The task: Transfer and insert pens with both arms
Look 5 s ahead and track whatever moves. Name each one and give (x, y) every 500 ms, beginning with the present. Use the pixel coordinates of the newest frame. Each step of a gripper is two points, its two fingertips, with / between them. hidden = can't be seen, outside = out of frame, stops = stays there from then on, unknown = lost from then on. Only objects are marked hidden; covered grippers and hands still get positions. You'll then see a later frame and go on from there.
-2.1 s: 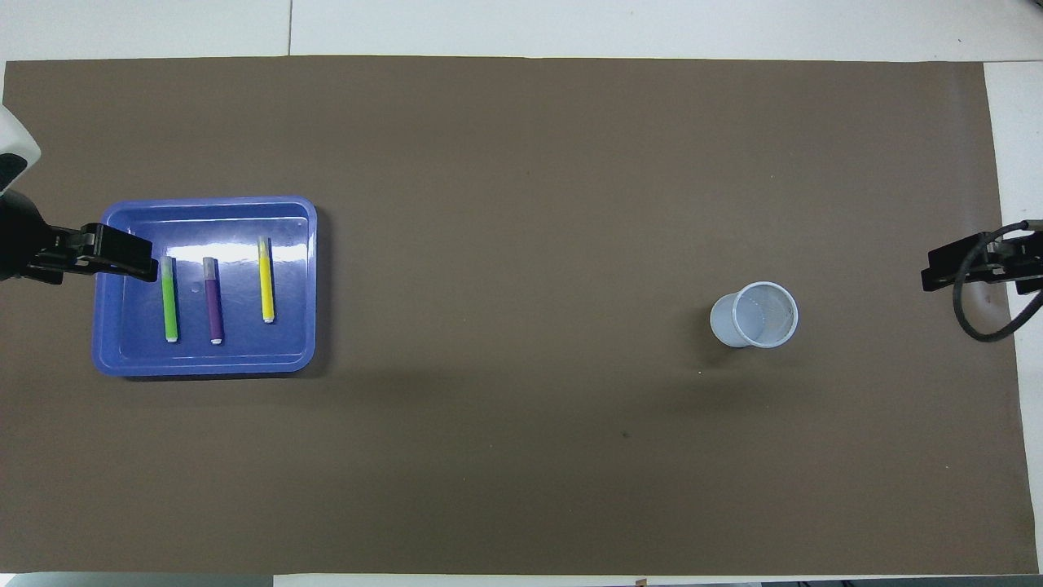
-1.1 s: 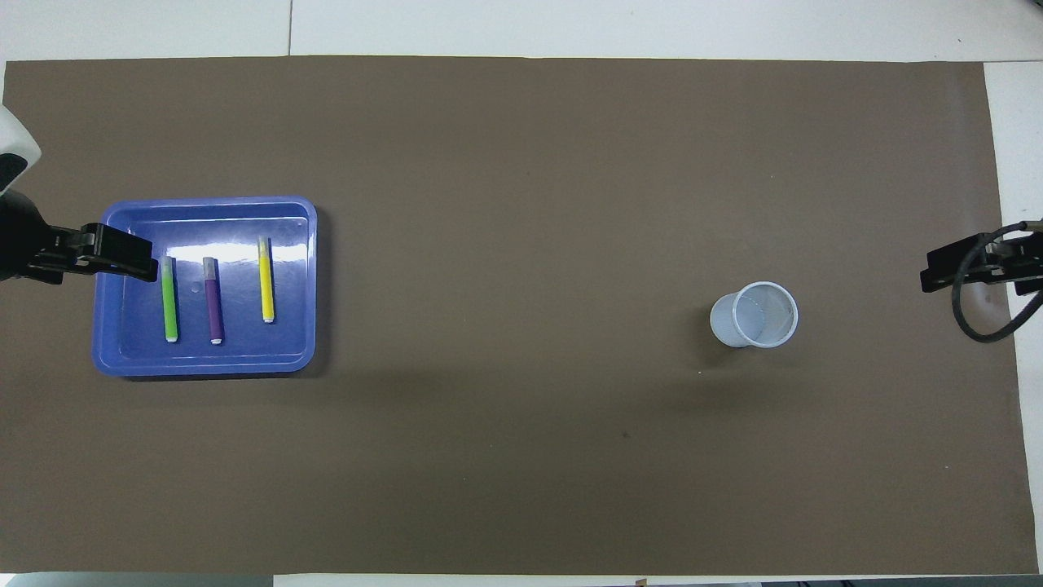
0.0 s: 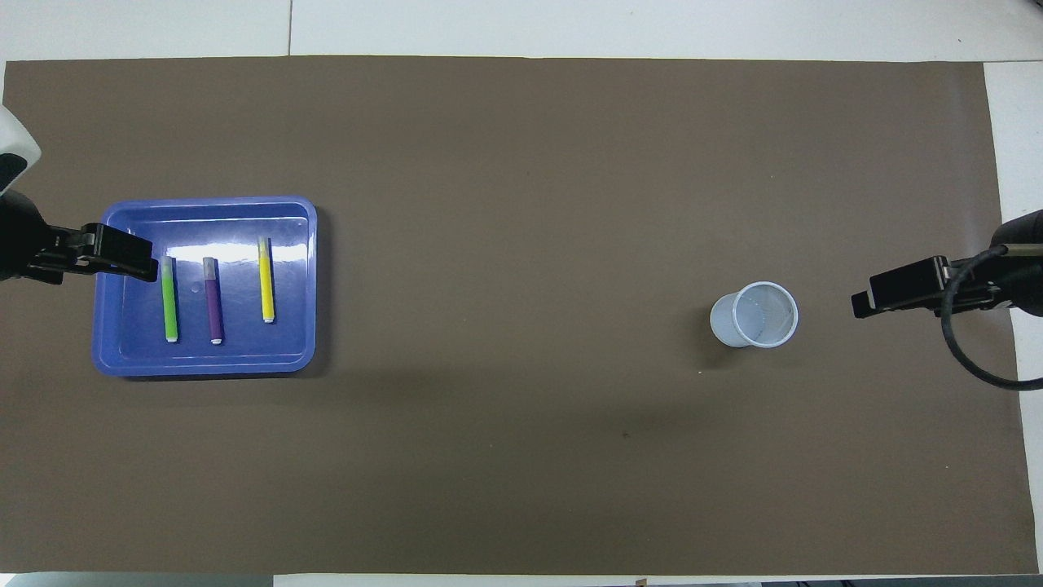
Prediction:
green pen: (169, 298) (169, 298) (169, 298) (169, 298) (169, 298) (169, 298) (169, 298) (169, 298) (166, 298) (163, 288) (160, 269)
robot's left gripper: (152, 272)/(64, 274) (145, 279)/(58, 284) (140, 300)/(67, 303) (168, 307)/(107, 307) (187, 296)/(129, 294) (189, 297)/(133, 296) (185, 298)/(139, 298) (178, 295)/(156, 295) (173, 294)/(163, 293) (160, 280)/(150, 280) (191, 249)/(180, 254)
robot's right gripper: (934, 308)/(859, 308) (827, 321)/(770, 297) (708, 355)/(645, 320) (673, 334)/(613, 298) (586, 323)/(536, 282) (559, 321)/(509, 281) (550, 328)/(498, 290) stops

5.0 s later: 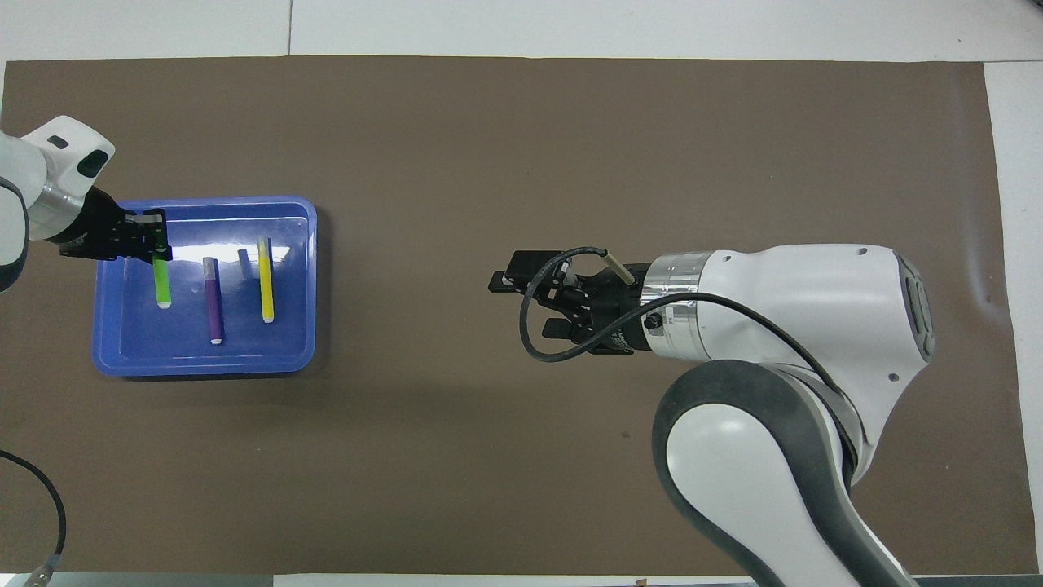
green pen: (160, 267) (263, 271) (332, 283) (383, 287) (425, 299) (429, 304) (428, 305) (425, 303) (425, 302) (558, 315) (713, 310)
robot's left gripper: (198, 249)/(187, 255) (274, 262)/(267, 273) (350, 281)/(346, 293) (408, 285)/(404, 298) (422, 295)/(418, 308) (423, 300)/(420, 313) (423, 299)/(419, 312) (420, 296)/(416, 309) (422, 291)/(415, 314) (413, 254)/(387, 326) (369, 259)/(330, 315)
robot's right gripper: (543, 328)/(494, 286) (535, 323)/(489, 277) (465, 342)/(415, 302) (458, 344)/(410, 309) (461, 321)/(427, 293) (461, 311)/(432, 287) (456, 313)/(429, 291) (448, 308)/(436, 298) (447, 311)/(437, 303) (578, 309)/(566, 305) (776, 291)/(763, 297)

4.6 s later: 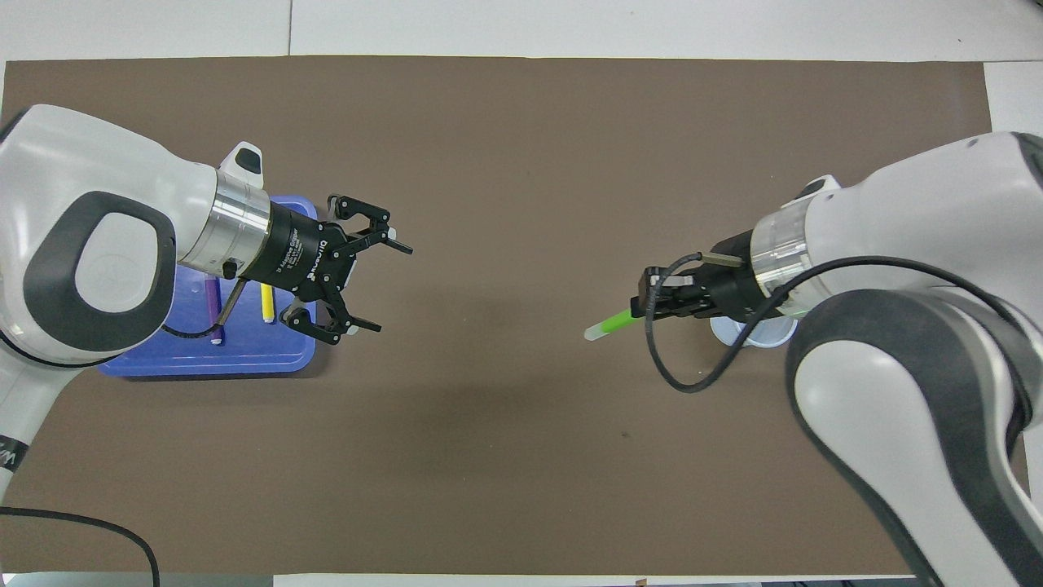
green pen: (619, 321) (746, 305) (767, 303) hidden hidden hidden hidden (751, 308) (751, 308) (751, 308) hidden
purple pen: (214, 300) (214, 300) (214, 300) (214, 300) (214, 300) (214, 300) (210, 301) (206, 302) (230, 298) (310, 293) (354, 282)
robot's left gripper: (406, 254)/(378, 324) (347, 261)/(303, 310) (256, 273)/(204, 294) (239, 275)/(182, 278) (228, 272)/(178, 274) (223, 275)/(197, 276) (216, 275)/(206, 276) (210, 275)/(200, 276) (238, 274)/(228, 280) (314, 277)/(308, 288) (367, 275)/(365, 286)
robot's right gripper: (638, 312)/(626, 309) (794, 287)/(782, 295) (784, 284)/(773, 292) (775, 302)/(764, 309) (773, 310)/(762, 317) (778, 317)/(767, 324) (793, 311)/(756, 336) (815, 286)/(759, 323) (742, 294)/(690, 317) (664, 317)/(614, 297) (576, 320)/(527, 282)

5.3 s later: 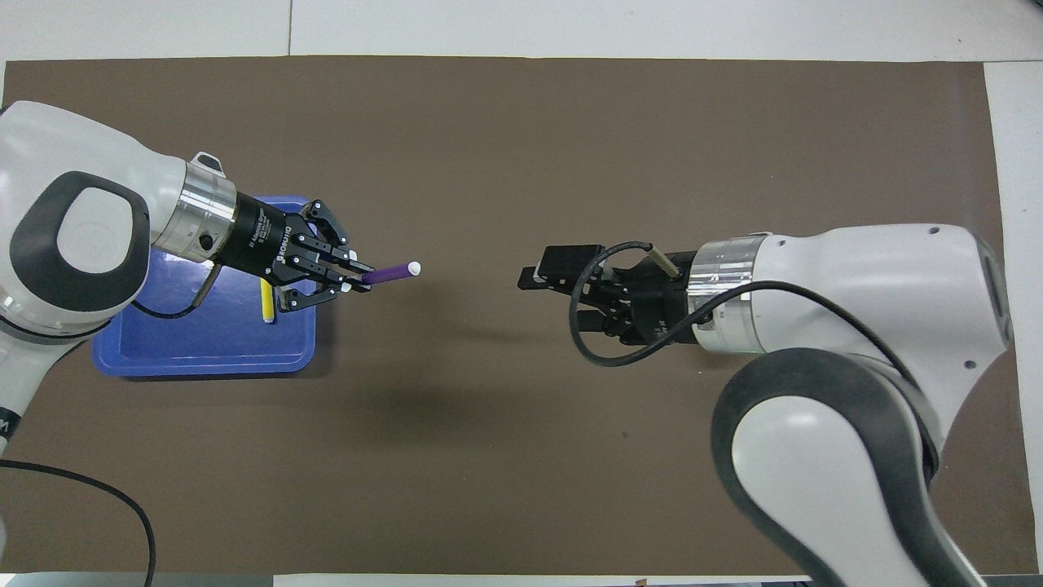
purple pen: (381, 276) (452, 286) (458, 292) (461, 296) (460, 298) (480, 306) (599, 305) (770, 296) (773, 298) (750, 303) (750, 298)
robot's left gripper: (416, 289)/(414, 301) (427, 287)/(426, 298) (440, 294)/(438, 306) (443, 296)/(441, 308) (442, 296)/(440, 308) (434, 266)/(424, 326) (397, 258)/(371, 326) (314, 267)/(264, 307) (264, 274)/(205, 280) (276, 272)/(220, 272) (281, 272)/(237, 272)
robot's right gripper: (515, 337)/(460, 302) (511, 327)/(457, 292) (505, 309)/(465, 280) (499, 306)/(467, 283) (486, 298)/(476, 291) (496, 304)/(486, 298) (679, 300)/(667, 302) (789, 279)/(780, 288) (775, 290)/(767, 299) (795, 287)/(770, 314) (755, 288)/(700, 319)

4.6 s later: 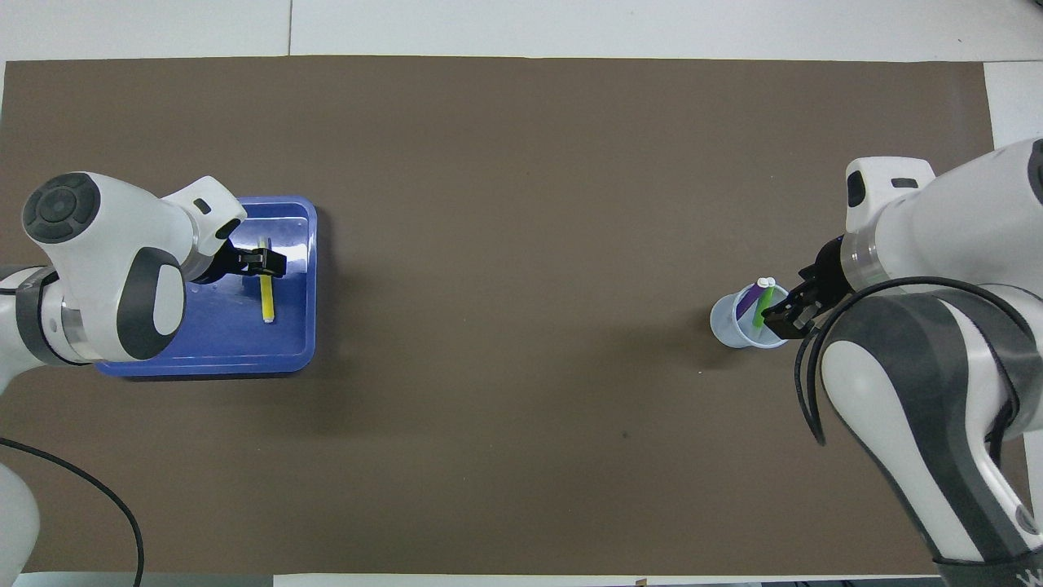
yellow pen: (266, 279) (266, 279) (266, 280) (256, 287) (263, 300) (326, 315) (388, 329) (409, 341) (420, 348) stops
robot's left gripper: (279, 271)/(225, 271) (278, 273)/(243, 273) (274, 273)/(263, 273) (264, 277)/(253, 277) (265, 291)/(254, 296) (361, 310)/(354, 321) (397, 329)/(393, 343) (407, 338)/(405, 352) (417, 343)/(415, 358) stops
robot's right gripper: (802, 279)/(766, 317) (718, 303)/(658, 319) (612, 326)/(553, 297) (551, 333)/(497, 287) (541, 337)/(488, 290) (527, 335)/(474, 288) (511, 348)/(457, 305) (482, 352)/(428, 315) (467, 353)/(425, 325) (458, 359)/(418, 334) (442, 350)/(431, 343)

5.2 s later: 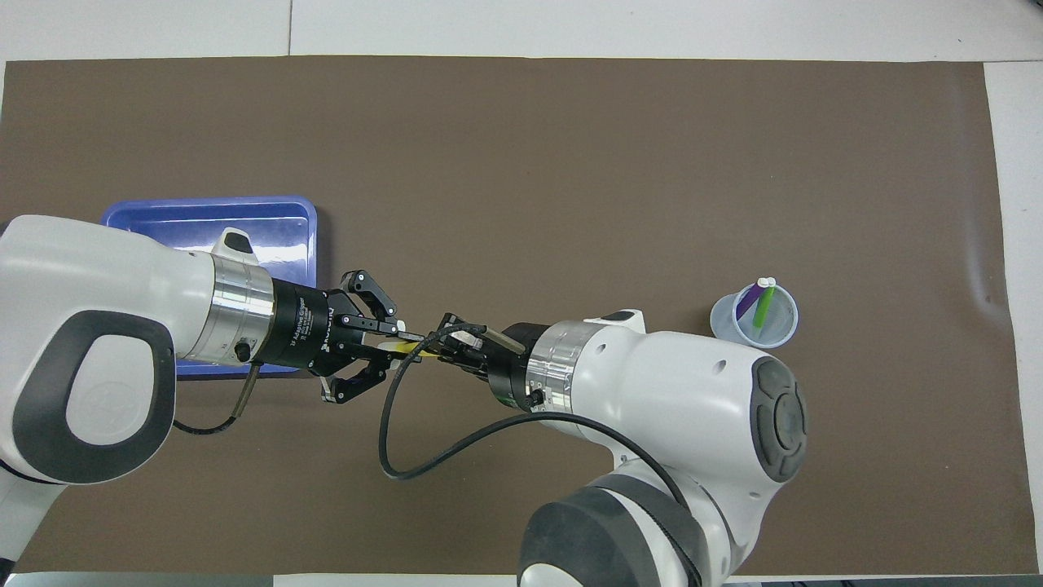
yellow pen: (420, 351) (435, 351) (716, 326) (774, 296) (769, 305) (755, 310) (744, 314) stops
robot's left gripper: (417, 341)/(415, 356) (420, 310)/(411, 378) (416, 296)/(407, 375) (413, 286)/(406, 365) (416, 277)/(412, 357) (385, 256)/(375, 333) (303, 253)/(260, 314) (190, 270)/(106, 287) (152, 292)/(63, 282) (154, 281)/(68, 273) (148, 280)/(61, 275)
robot's right gripper: (442, 350)/(431, 343) (499, 346)/(487, 341) (735, 317)/(723, 323) (793, 281)/(783, 290) (781, 297)/(772, 306) (852, 272)/(805, 314) (962, 281)/(884, 320) (1032, 292)/(944, 312) (1036, 279)/(945, 288) stops

